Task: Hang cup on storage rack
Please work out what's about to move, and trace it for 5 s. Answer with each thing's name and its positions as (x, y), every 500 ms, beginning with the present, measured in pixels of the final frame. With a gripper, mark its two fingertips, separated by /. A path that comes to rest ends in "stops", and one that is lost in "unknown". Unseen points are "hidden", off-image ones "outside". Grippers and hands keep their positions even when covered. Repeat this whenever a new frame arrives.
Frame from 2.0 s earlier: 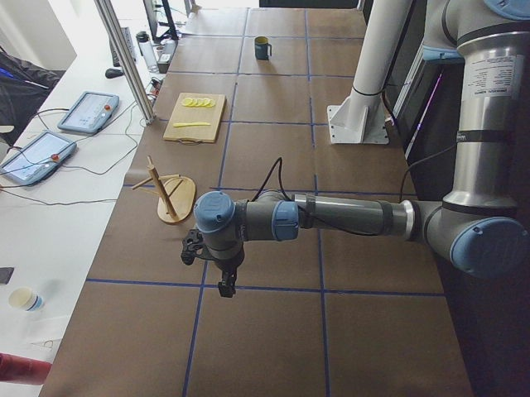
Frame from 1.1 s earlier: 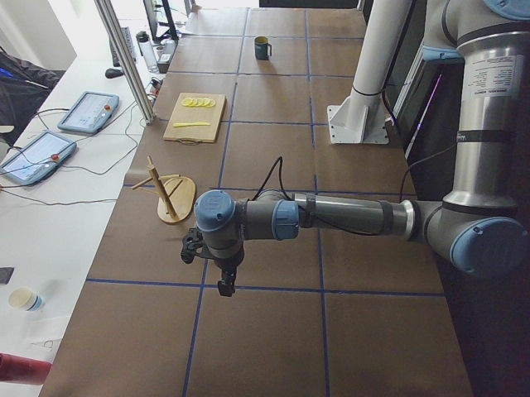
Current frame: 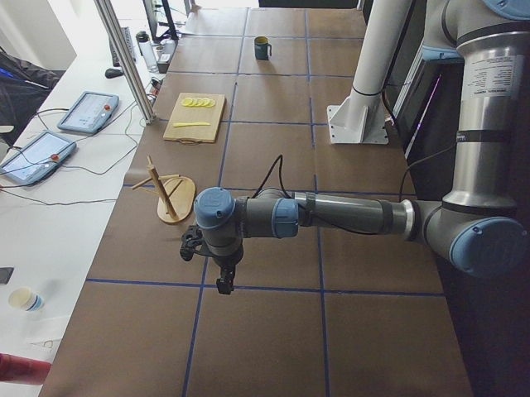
dark teal mug: (263, 48) (263, 48) (263, 48) (263, 48) (263, 48) (262, 46) (260, 41) (260, 49) (261, 67) (263, 86) (265, 107)
robot's right gripper: (262, 2)/outside (259, 14)/(260, 7) (263, 31)/(263, 24) (261, 38)/(261, 31) (262, 42)/(263, 35) (264, 42)/(264, 38) (264, 37)/(264, 36) (257, 30)/(257, 29) (258, 56)/(258, 55) (270, 83)/(270, 83) (270, 100)/(270, 99)

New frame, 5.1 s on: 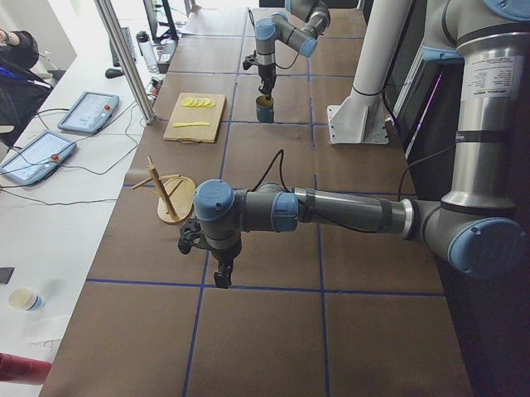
robot's left gripper: (228, 283)/(236, 254) (228, 284)/(236, 254) (228, 284)/(235, 254) (226, 265)/(234, 236) (226, 226)/(238, 200) (234, 192)/(247, 170) (233, 165)/(250, 151) (248, 142)/(264, 131) (250, 139)/(266, 129) (258, 133)/(273, 124) (265, 130)/(280, 121)
robot's right gripper: (270, 101)/(270, 100) (269, 104)/(269, 104) (267, 106)/(270, 102) (261, 100)/(270, 91) (255, 84)/(265, 77) (249, 70)/(258, 63) (245, 62)/(253, 55) (243, 55)/(249, 47) (243, 49)/(247, 40) (243, 44)/(246, 36) (243, 43)/(246, 34)

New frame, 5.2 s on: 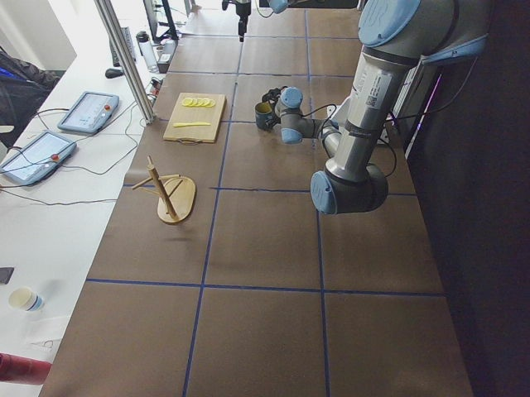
dark teal mug: (264, 116) (264, 116) (263, 112) (263, 109) (260, 101) (246, 97) (220, 98) (194, 98) (178, 103) (163, 107) (155, 114)
robot's left gripper: (267, 129)/(282, 120) (263, 128)/(278, 119) (262, 127)/(271, 122) (266, 121)/(269, 119) (263, 108)/(266, 105) (240, 104)/(242, 100) (220, 107)/(220, 103) (209, 107)/(208, 102) (193, 111)/(191, 106) (176, 107)/(172, 102) (170, 111)/(167, 107)
robot's right gripper: (244, 43)/(246, 34) (244, 43)/(247, 34) (244, 43)/(247, 34) (244, 43)/(247, 34) (246, 39)/(248, 30) (250, 22)/(250, 14) (259, 10)/(256, 3) (264, 3)/outside (263, 2)/outside stops

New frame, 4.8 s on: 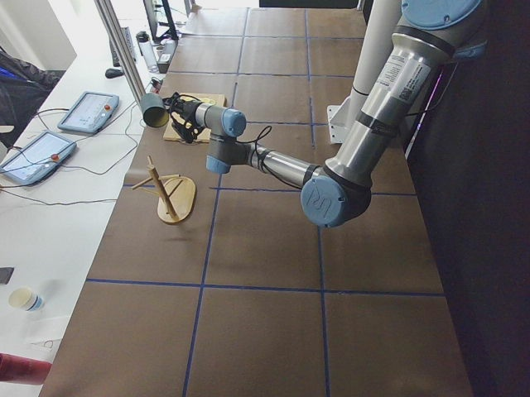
dark teal mug: (154, 110) (155, 119) (153, 126) (149, 132) (146, 137) (145, 142) (149, 149) (152, 153) (155, 157) (155, 160) (154, 163)
robot's left gripper: (171, 108)/(167, 104) (172, 117)/(169, 114) (168, 121)/(165, 118) (164, 125)/(161, 123) (158, 130)/(155, 128) (158, 134)/(155, 132) (162, 141)/(158, 139) (164, 145)/(161, 143) (168, 148)/(165, 147) (170, 152)/(167, 151) (172, 156)/(167, 154)

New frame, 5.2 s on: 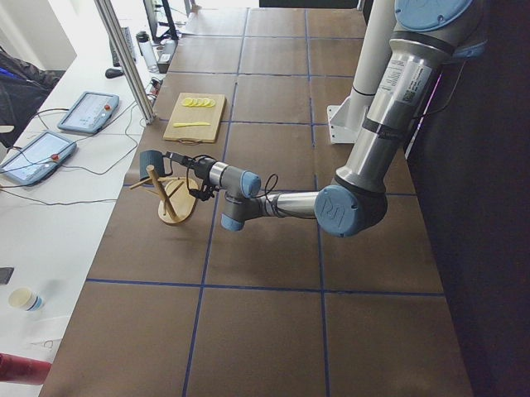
robot's left gripper: (177, 159)/(168, 155) (184, 159)/(169, 152) (200, 156)/(184, 148) (210, 152)/(195, 137) (218, 165)/(207, 141) (221, 191)/(215, 165) (218, 221)/(217, 197) (224, 256)/(229, 232) (236, 289)/(243, 261) (239, 288)/(243, 258) (235, 286)/(240, 256)
robot's right gripper: outside outside outside outside outside outside outside outside (263, 1)/outside outside outside

